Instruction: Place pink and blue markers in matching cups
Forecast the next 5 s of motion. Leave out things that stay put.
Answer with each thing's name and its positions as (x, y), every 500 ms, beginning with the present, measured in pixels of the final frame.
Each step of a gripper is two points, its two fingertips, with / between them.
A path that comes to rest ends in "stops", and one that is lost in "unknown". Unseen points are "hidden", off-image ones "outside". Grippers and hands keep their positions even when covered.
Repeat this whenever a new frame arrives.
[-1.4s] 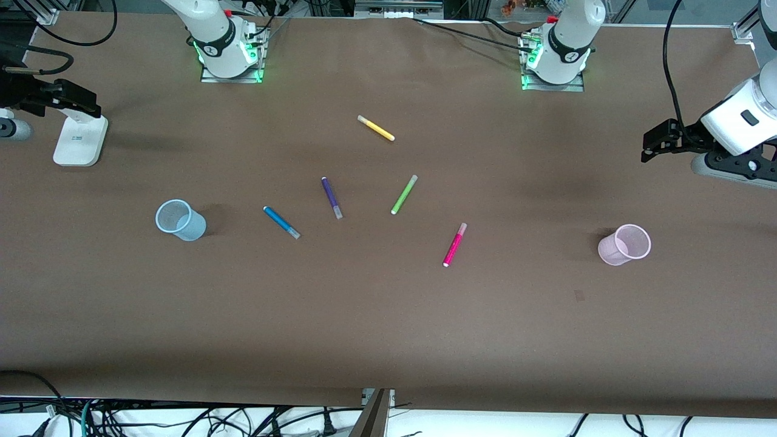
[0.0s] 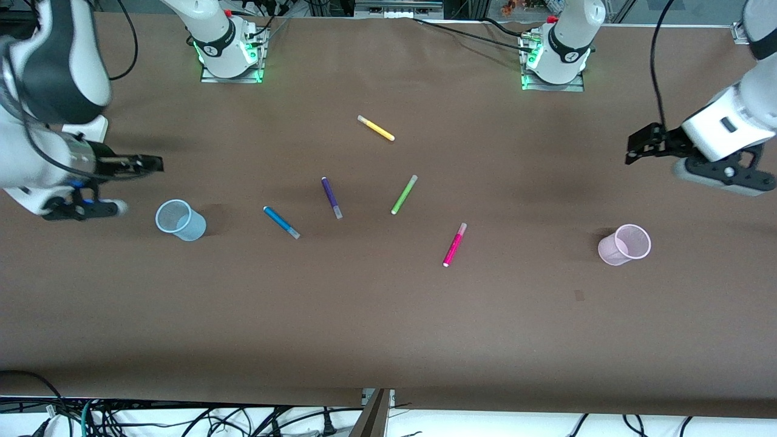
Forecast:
blue marker: (282, 222) (282, 222) hidden hidden hidden hidden (228, 220) hidden (177, 223) stops
pink marker: (454, 245) (454, 245) (454, 245) (454, 245) (454, 245) (464, 244) (488, 241) (562, 235) hidden hidden hidden
robot's left gripper: (628, 161)/(674, 172) (521, 204)/(558, 220) (458, 220)/(489, 234) (453, 224)/(483, 237) (447, 224)/(475, 234) (457, 228)/(466, 231) (477, 224)/(483, 225) (558, 195)/(565, 199) (666, 201)/(673, 205) (686, 220)/(692, 226) (674, 223)/(680, 229)
robot's right gripper: (116, 168)/(159, 166) (200, 215)/(237, 208) (261, 231)/(293, 221) (274, 237)/(304, 227) (278, 236)/(302, 228) (287, 234)/(293, 232) (255, 243)/(261, 240) (204, 236)/(209, 231) (190, 234)/(193, 227) (183, 229)/(184, 223) (187, 220)/(187, 213)

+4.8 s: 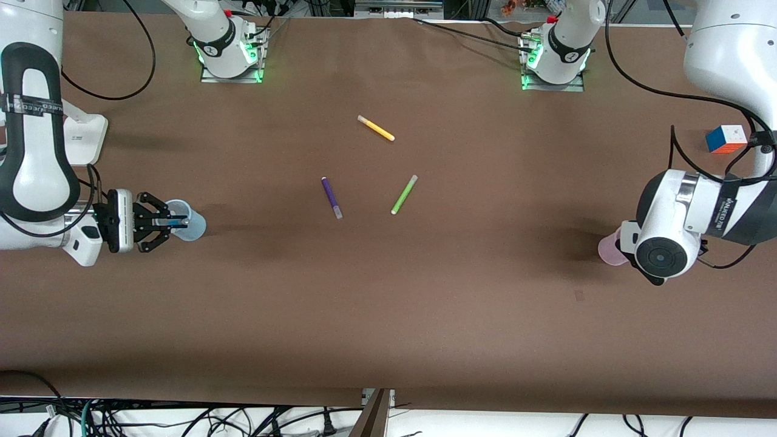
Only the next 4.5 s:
robot's left gripper: (678, 222)/(684, 227) (668, 224)/(674, 229) (660, 222)/(668, 230) (648, 217)/(676, 244) (627, 210)/(669, 231) (616, 192)/(663, 206) (628, 170)/(676, 180) (635, 162)/(682, 172) stops
robot's right gripper: (185, 225)/(185, 219) (185, 217)/(184, 210) (186, 212)/(185, 206) (180, 226)/(177, 197) (144, 226)/(153, 192) (113, 202)/(140, 182) (107, 167)/(152, 162) (71, 120)/(121, 118) (62, 103)/(113, 100) (57, 109)/(107, 108)

